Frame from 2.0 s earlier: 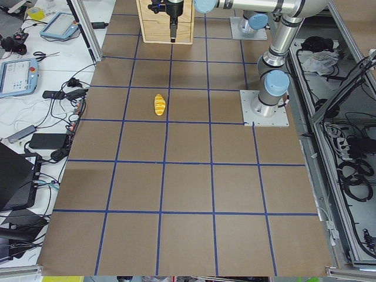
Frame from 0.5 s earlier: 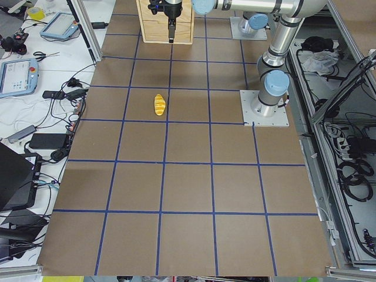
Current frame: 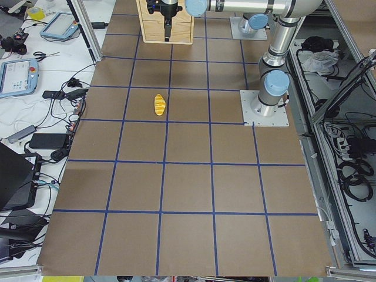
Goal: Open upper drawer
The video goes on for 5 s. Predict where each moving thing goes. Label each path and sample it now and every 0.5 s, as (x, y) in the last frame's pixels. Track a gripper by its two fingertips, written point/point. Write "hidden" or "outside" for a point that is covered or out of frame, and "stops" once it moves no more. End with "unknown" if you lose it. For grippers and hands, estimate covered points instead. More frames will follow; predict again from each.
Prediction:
robot's left gripper: (170, 42)/(168, 30) (170, 36)/(168, 24) (169, 32)/(167, 19) (171, 28)/(169, 15) (170, 27)/(168, 15) (170, 26)/(168, 14) (171, 27)/(169, 14) (171, 25)/(168, 12) (170, 23)/(167, 9) stops

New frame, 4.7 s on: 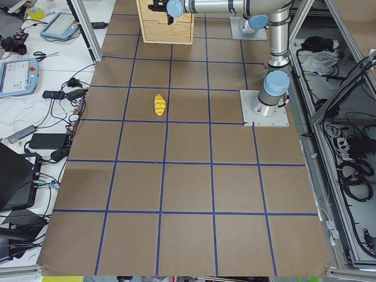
robot's left gripper: (170, 24)/(166, 11) (170, 23)/(166, 10) (170, 23)/(166, 11) (169, 24)/(165, 12) (168, 25)/(165, 12) (167, 26)/(164, 13) (166, 26)/(164, 14) (165, 28)/(163, 15) (165, 28)/(163, 16) (163, 30)/(162, 18) (161, 32)/(161, 20)

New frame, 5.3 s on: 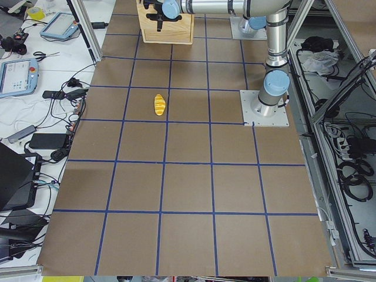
robot's left gripper: (160, 33)/(160, 21) (159, 35)/(158, 23) (157, 37)/(158, 25) (156, 38)/(157, 26) (159, 36)/(158, 24) (160, 35)/(159, 23) (160, 37)/(159, 24) (159, 38)/(159, 25) (158, 39)/(158, 27) (157, 39)/(158, 28) (156, 41)/(157, 30)

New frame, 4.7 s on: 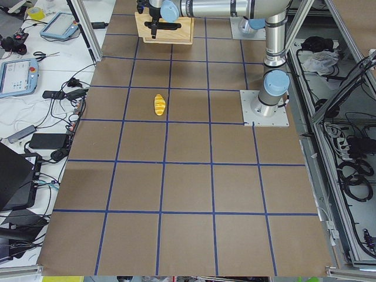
robot's left gripper: (157, 40)/(158, 28) (155, 42)/(157, 30) (155, 43)/(156, 32) (157, 42)/(158, 30) (162, 35)/(161, 23) (166, 36)/(165, 24) (170, 46)/(169, 35) (174, 46)/(174, 34) (177, 48)/(177, 36) stops

